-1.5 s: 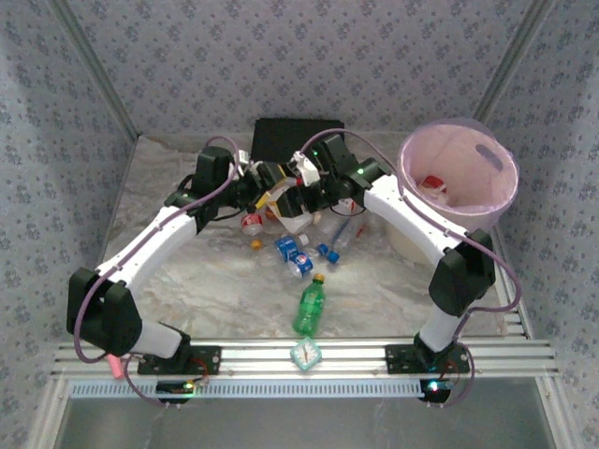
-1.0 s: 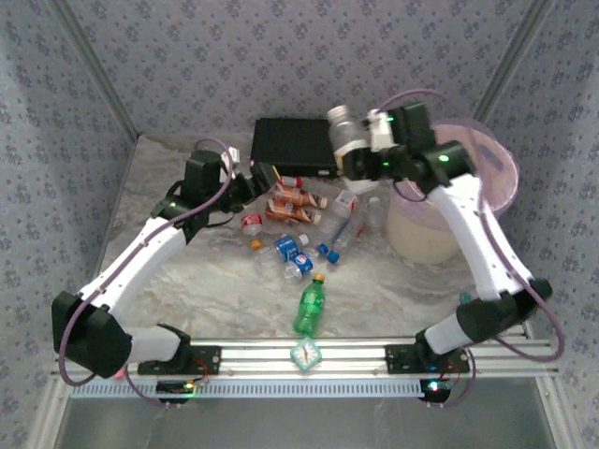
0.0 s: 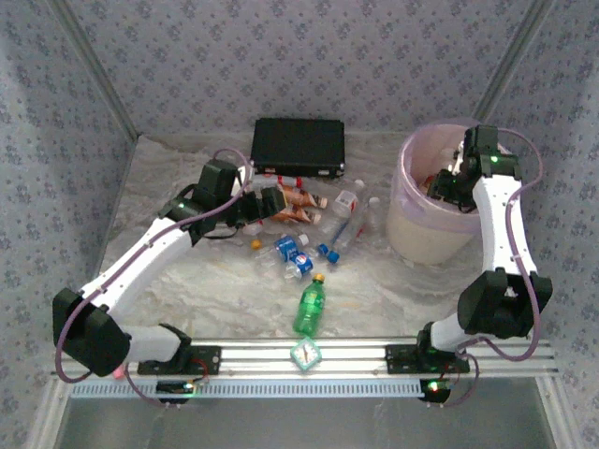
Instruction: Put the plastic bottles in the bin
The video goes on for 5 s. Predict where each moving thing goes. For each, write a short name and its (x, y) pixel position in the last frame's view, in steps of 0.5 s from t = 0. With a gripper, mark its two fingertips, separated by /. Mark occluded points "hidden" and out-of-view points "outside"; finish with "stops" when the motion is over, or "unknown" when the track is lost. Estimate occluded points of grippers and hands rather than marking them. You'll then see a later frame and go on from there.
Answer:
bottle with white and yellow label: (445, 176) (443, 183) (442, 190) (441, 194) (441, 194) (441, 194) hidden (441, 194) (441, 194) (441, 194) hidden
green bottle with yellow cap: (310, 307) (310, 307) (310, 307) (309, 307) (309, 301) (307, 259) (279, 190) (296, 187) (299, 181) (310, 165) (370, 136)
robot's left gripper: (260, 214)/(283, 204) (262, 220)/(289, 211) (279, 262)/(311, 259) (288, 307)/(320, 317) (295, 314)/(315, 322) (294, 264)/(312, 267) (280, 204)/(292, 201) (298, 205)/(306, 204) (302, 196)/(310, 196) (299, 190)/(311, 189) (285, 197)/(306, 201)
robot's right gripper: (435, 195)/(455, 201) (425, 191)/(460, 201) (428, 164)/(469, 174) (410, 165)/(450, 172) (411, 167)/(450, 175) (396, 173)/(430, 178) (315, 186)/(337, 182) (289, 175)/(311, 175) (288, 170)/(306, 172) (291, 165)/(305, 167) (354, 114)/(372, 118)

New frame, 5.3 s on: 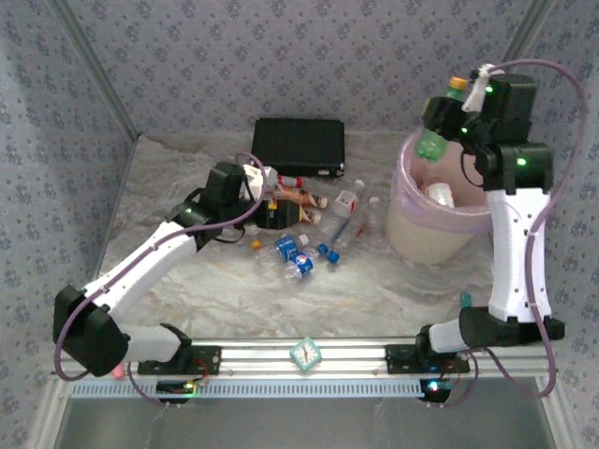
green bottle with yellow cap: (440, 122) (437, 145) (434, 168) (432, 176) (431, 171) (431, 168) hidden hidden hidden hidden (431, 168)
Pepsi bottle with blue cap: (304, 263) (304, 263) (304, 263) (304, 263) (304, 263) (304, 263) (299, 251) (291, 232) (283, 212) (284, 197) (286, 185)
robot's left gripper: (277, 211)/(300, 213) (252, 223)/(281, 229) (248, 223)/(277, 231) (250, 225)/(280, 234) (263, 227)/(291, 238) (280, 253)/(305, 270) (284, 268)/(306, 285) (288, 271)/(304, 283) (280, 243)/(298, 251) (278, 213)/(292, 213) (290, 205)/(301, 204)
robot's right gripper: (433, 108)/(455, 115) (452, 153)/(473, 162) (422, 172)/(440, 178) (414, 176)/(436, 183) (431, 170)/(468, 184) (433, 162)/(469, 175) (428, 164)/(462, 178) (427, 164)/(461, 177) (368, 168)/(400, 168) (288, 179)/(315, 177) (274, 177)/(294, 179)

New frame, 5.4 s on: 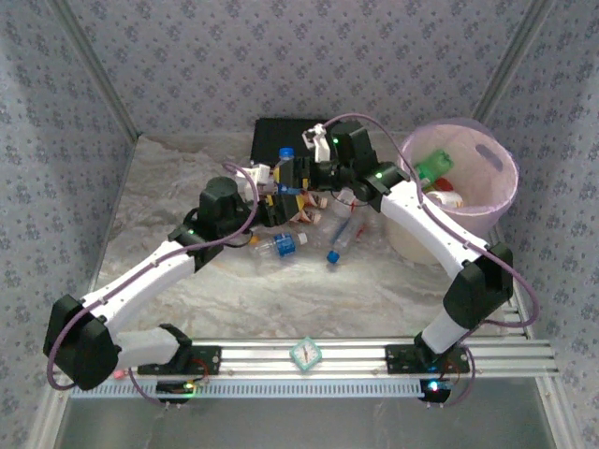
bottle with white and yellow label: (443, 198) hidden (443, 198) (436, 191) (433, 188) (433, 190) (433, 190) (433, 190) (433, 190) hidden (433, 190)
Pepsi bottle with blue cap: (288, 181) (357, 152) (461, 168) (461, 190) (461, 197) (466, 202) (466, 202) hidden hidden (468, 201) (468, 201)
blue-label bottle with white cap: (280, 247) (280, 247) (280, 247) (280, 247) (280, 247) (280, 247) (280, 247) (279, 247) (278, 229) (280, 192) (290, 185)
robot's left gripper: (290, 202)/(301, 201) (277, 213)/(300, 215) (261, 219)/(288, 222) (260, 227)/(288, 231) (259, 230)/(289, 239) (253, 229)/(283, 242) (257, 245)/(283, 262) (265, 259)/(279, 268) (263, 239)/(277, 245) (284, 214)/(294, 213) (294, 208)/(302, 206)
robot's right gripper: (277, 176)/(290, 178) (348, 141)/(365, 144) (456, 153)/(477, 162) (451, 191)/(470, 199) (453, 192)/(472, 200) (452, 171)/(490, 185) (416, 166)/(449, 176) (402, 172)/(431, 182) (374, 180)/(400, 182) (305, 189)/(328, 186) (283, 178)/(301, 179)

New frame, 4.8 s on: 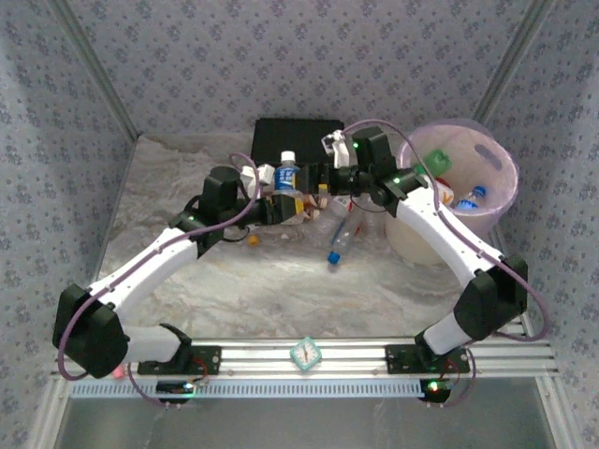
blue-label bottle with white cap: (288, 186) (291, 184) (341, 150) (428, 139) (438, 161) (431, 172) (445, 183) (453, 194) stops
robot's left gripper: (292, 209)/(300, 207) (294, 207)/(303, 206) (266, 207)/(289, 206) (251, 215)/(272, 211) (241, 224)/(262, 218) (235, 229)/(259, 223) (234, 230)/(261, 223) (233, 230)/(261, 224) (234, 234)/(261, 227) (235, 230)/(259, 224) (239, 225)/(256, 222)
robot's right gripper: (292, 182)/(313, 183) (281, 177)/(293, 178) (331, 141)/(347, 143) (435, 119)/(455, 127) (429, 149)/(450, 156) (417, 161)/(436, 168) (433, 168)/(454, 176) (451, 167)/(482, 180) (425, 153)/(454, 163) (419, 153)/(446, 163) (413, 157)/(440, 166)

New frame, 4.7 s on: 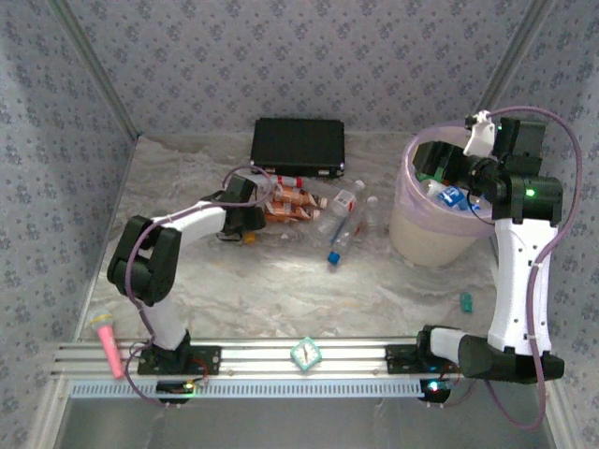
red-label bottle with yellow cap: (249, 218) (258, 210) (267, 201) (285, 189) (336, 161) (387, 133) (441, 161) (447, 174) (438, 181) stops
robot's left gripper: (237, 227)/(257, 222) (234, 224)/(252, 221) (259, 213)/(272, 211) (273, 206)/(284, 207) (271, 201)/(288, 203) (263, 203)/(284, 206) (265, 202)/(288, 205) (261, 206)/(285, 208) (260, 206)/(285, 208) (258, 210)/(283, 210) (257, 217)/(283, 217)
robot's right gripper: (418, 155)/(445, 165) (392, 163)/(418, 167) (308, 177)/(330, 174) (270, 183)/(289, 183) (272, 173)/(286, 174) (388, 120)/(404, 123) (473, 143)/(493, 150) (438, 161)/(453, 167) (426, 167)/(452, 177) (448, 154)/(479, 166) (444, 165)/(452, 168)

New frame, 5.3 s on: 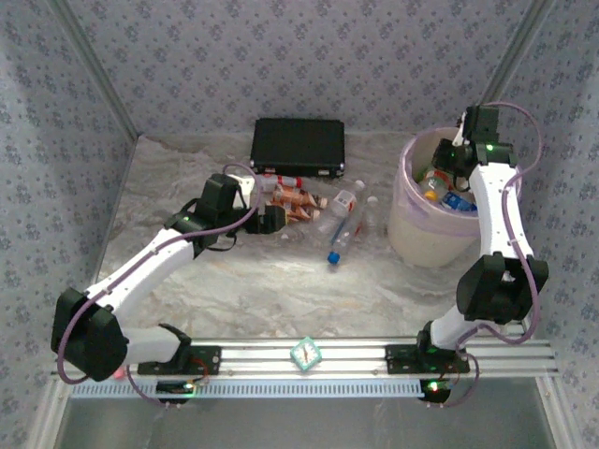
large clear bottle with red and white label: (337, 210) (337, 210) (337, 210) (338, 209) (339, 209) (314, 174) (292, 173) (286, 173) (303, 159) (444, 118) (466, 139)
robot's left gripper: (256, 217)/(283, 217) (266, 216)/(296, 218) (301, 222)/(327, 231) (312, 223)/(335, 232) (315, 226)/(330, 233) (289, 204)/(307, 211) (267, 209)/(283, 213) (271, 208)/(286, 212) (266, 203)/(294, 210) (258, 207)/(287, 213) (261, 208)/(291, 213)
robot's right gripper: (439, 159)/(447, 162) (443, 156)/(469, 165) (423, 166)/(449, 176) (427, 172)/(453, 182) (428, 172)/(454, 182) (393, 154)/(415, 161) (294, 146)/(318, 151) (284, 153)/(302, 157) (297, 146)/(309, 148) (467, 91)/(488, 96) (480, 127)/(494, 136)

